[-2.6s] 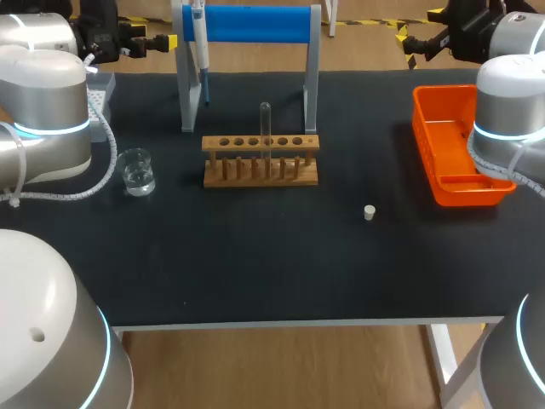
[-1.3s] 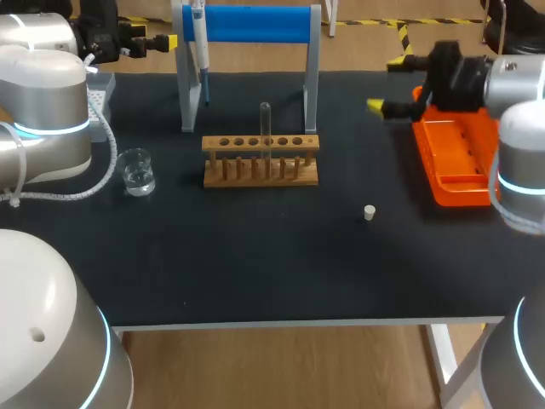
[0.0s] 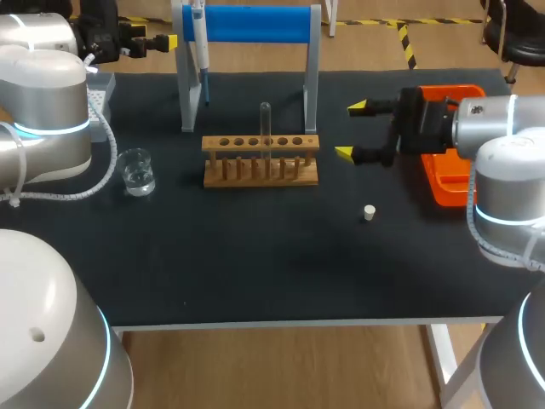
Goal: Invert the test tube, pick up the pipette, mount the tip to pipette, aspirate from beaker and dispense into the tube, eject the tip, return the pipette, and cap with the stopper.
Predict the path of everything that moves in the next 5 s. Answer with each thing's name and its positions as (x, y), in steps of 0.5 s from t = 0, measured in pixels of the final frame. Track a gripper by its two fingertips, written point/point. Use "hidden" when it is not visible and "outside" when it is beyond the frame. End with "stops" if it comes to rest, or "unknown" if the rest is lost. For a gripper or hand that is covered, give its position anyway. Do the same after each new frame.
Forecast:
robot's left gripper: (147, 29)/(175, 38) (164, 52)/(191, 68) (171, 97)/(198, 122) (181, 125)/(204, 151) stops
robot's right gripper: (334, 149)/(345, 114) (334, 149)/(345, 114) (334, 149)/(345, 114) (334, 149)/(345, 114) (334, 149)/(345, 114) (333, 148)/(343, 113) (312, 136)/(316, 102) (287, 135)/(287, 103) (274, 130)/(272, 109) (265, 129)/(263, 112) (259, 130)/(257, 113)

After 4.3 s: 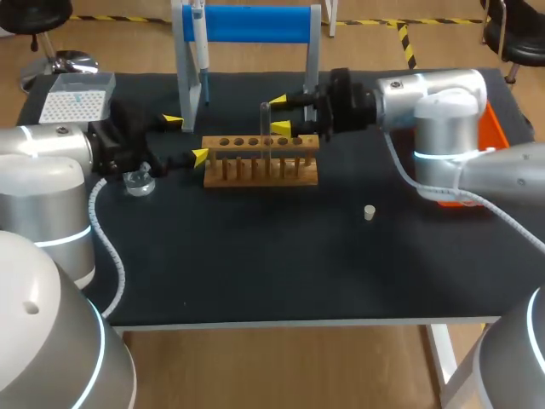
clear glass test tube: (267, 139) (267, 139) (267, 139) (267, 139) (267, 138) (267, 135) (266, 129) (266, 124) (268, 119) (275, 116) (279, 115)
robot's right gripper: (268, 126)/(266, 109) (261, 130)/(258, 113) (258, 129)/(256, 114) (255, 130)/(253, 116) (253, 126)/(252, 120) (254, 122)/(253, 116) (253, 114)/(252, 107) (252, 109)/(252, 103) (252, 101)/(251, 95) (256, 95)/(256, 88) (265, 96)/(266, 89)

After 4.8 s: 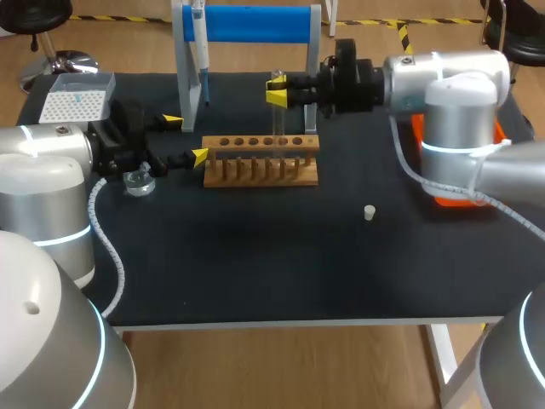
clear glass test tube: (278, 114) (280, 116) (285, 123) (292, 141) (293, 149) stops
robot's left gripper: (184, 123)/(206, 149) (184, 123)/(206, 149) (184, 123)/(206, 149) (184, 123)/(206, 149) (184, 123)/(206, 149) (184, 123)/(206, 149) (184, 123)/(206, 149) (184, 123)/(206, 149) (192, 115)/(212, 146) (204, 111)/(218, 155) (210, 108)/(223, 157)
robot's right gripper: (263, 95)/(263, 88) (265, 96)/(265, 89) (271, 91)/(271, 89) (278, 105)/(278, 107) (276, 114)/(276, 119) (276, 118)/(276, 125) stops

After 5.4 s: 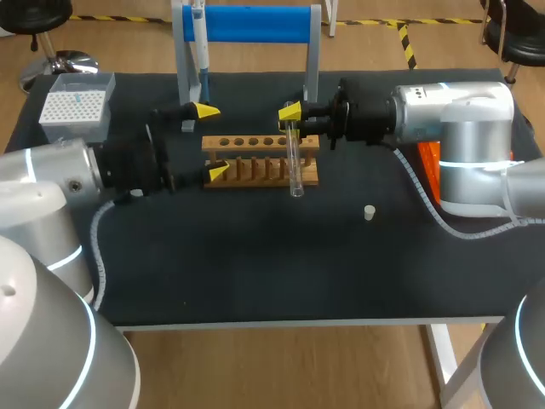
robot's left gripper: (219, 114)/(228, 162) (235, 122)/(238, 166) (267, 139)/(266, 177) (293, 142)/(290, 179) (301, 149)/(299, 177) (305, 152)/(302, 176) (310, 156)/(307, 176) (309, 163)/(308, 171) stops
robot's right gripper: (276, 116)/(275, 124) (276, 116)/(275, 124) (276, 116)/(275, 124) (276, 116)/(275, 124) (276, 116)/(275, 124) (276, 116)/(275, 124) (276, 116)/(275, 124) (276, 116)/(275, 123) (276, 108)/(275, 131) (288, 103)/(287, 131) (334, 114)/(336, 123)

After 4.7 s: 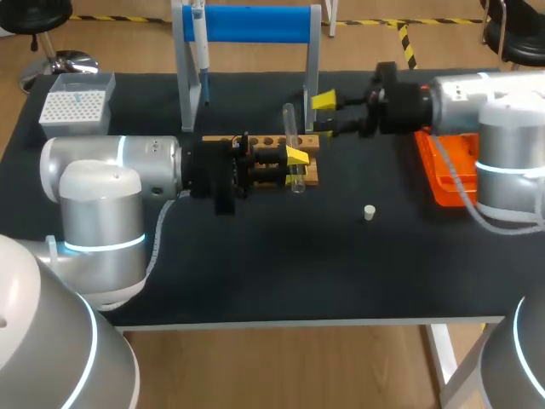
robot's left gripper: (309, 163)/(308, 171) (309, 163)/(308, 171) (309, 163)/(308, 171) (309, 163)/(308, 171) (309, 163)/(308, 171) (309, 163)/(308, 171) (309, 163)/(308, 171) (309, 163)/(308, 171) (309, 163)/(308, 171) (309, 162)/(308, 170) (299, 141)/(299, 151)
robot's right gripper: (308, 104)/(307, 125) (341, 125)/(346, 124) (334, 145)/(345, 128) (323, 156)/(336, 134) (305, 164)/(319, 141) (293, 170)/(309, 145) stops

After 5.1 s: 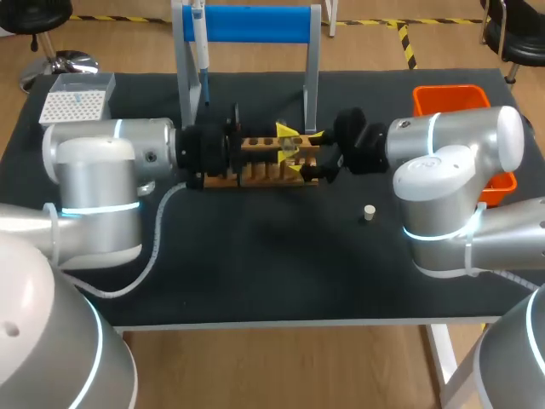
clear glass test tube: (287, 142) (286, 138) (284, 134) (284, 126) (275, 107) (274, 101) (275, 103) (276, 101) (275, 100) stops
robot's left gripper: (299, 137)/(299, 148) (292, 124)/(293, 135) (293, 126)/(294, 137) (295, 117)/(296, 127) (286, 86)/(286, 94) (285, 77)/(285, 84) stops

